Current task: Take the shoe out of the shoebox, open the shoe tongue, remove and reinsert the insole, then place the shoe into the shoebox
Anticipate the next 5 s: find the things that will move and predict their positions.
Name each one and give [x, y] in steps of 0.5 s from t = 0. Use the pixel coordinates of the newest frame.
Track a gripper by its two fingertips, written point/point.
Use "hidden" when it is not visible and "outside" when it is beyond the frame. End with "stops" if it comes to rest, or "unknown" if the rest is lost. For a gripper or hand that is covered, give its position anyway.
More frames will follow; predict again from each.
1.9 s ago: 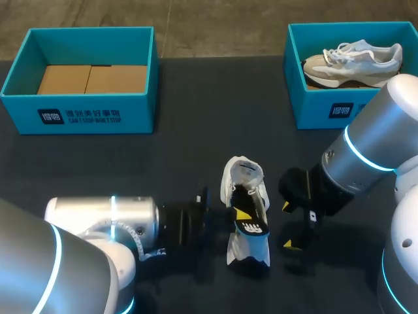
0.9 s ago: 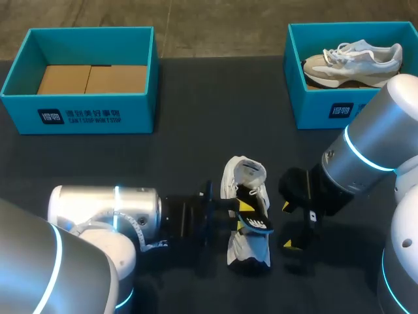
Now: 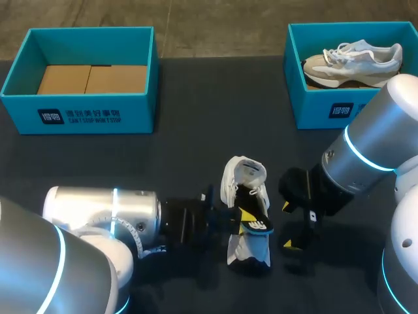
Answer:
robot's left gripper: [255, 219]/[254, 224] [250, 217]/[250, 219] [254, 213]/[253, 217] [257, 215]/[255, 224] [252, 221]/[252, 223] [254, 215]/[253, 218] [257, 213]/[255, 224] [254, 222]/[254, 225] [252, 217]/[252, 219] [256, 213]/[253, 226] [243, 215]/[239, 230]

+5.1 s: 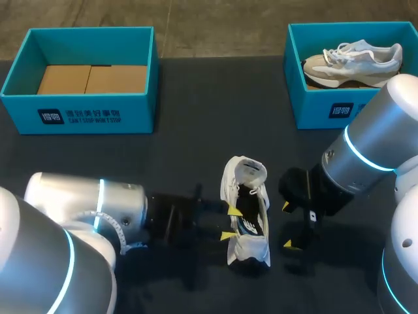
robot's left gripper: [241, 215]/[237, 230] [222, 211]/[216, 226] [199, 210]/[198, 211] [196, 202]/[196, 202] [197, 201]/[196, 201] [204, 196]/[204, 197] [219, 203]/[218, 204] [232, 211]/[231, 211] [239, 216]/[238, 216] [242, 221]/[241, 221] [245, 222]/[244, 222]
robot's right gripper: [288, 246]/[287, 214] [288, 246]/[287, 214] [294, 239]/[292, 206] [329, 221]/[322, 188] [341, 215]/[333, 182] [363, 205]/[350, 173] [381, 204]/[366, 172] [384, 204]/[368, 172] stops

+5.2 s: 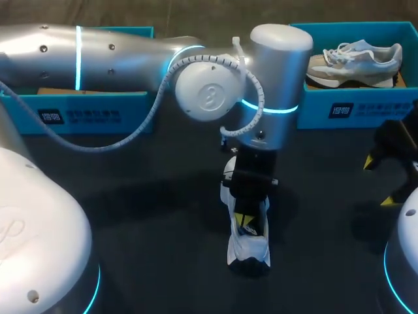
robot's left gripper: [243, 223]/[242, 223] [239, 229]/[239, 229] [240, 234]/[239, 234] [243, 239]/[242, 238] [244, 229]/[244, 229] [239, 241]/[238, 241] [244, 245]/[244, 245] [250, 236]/[250, 236] [250, 249]/[249, 249] [254, 239]/[254, 239] [245, 237]/[244, 237]

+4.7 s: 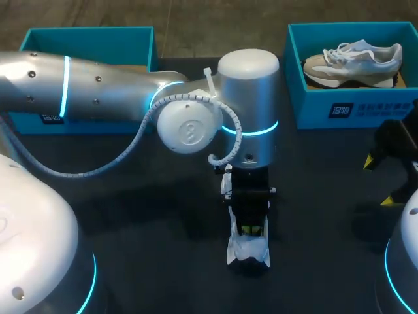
robot's left gripper: [252, 233]/[251, 233] [247, 236]/[246, 236] [251, 228]/[250, 228] [247, 215]/[246, 215] [250, 209]/[249, 209] [257, 210]/[234, 211] [262, 200]/[225, 202] [262, 188]/[226, 190] [263, 172]/[227, 176] [256, 154]/[230, 158] [254, 172]/[240, 173]

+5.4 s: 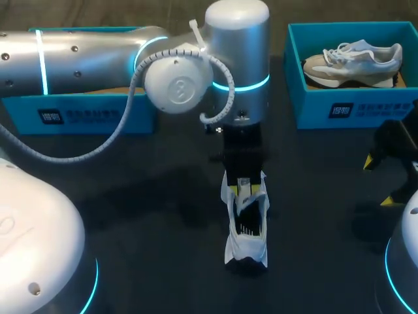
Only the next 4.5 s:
robot's left gripper: [250, 191]/[238, 192] [254, 178]/[242, 179] [257, 192]/[245, 192] [253, 197]/[242, 197] [257, 197]/[246, 196] [250, 205]/[240, 205] [252, 189]/[240, 191] [260, 183]/[224, 193] [258, 190]/[225, 208] [254, 196]/[235, 226]

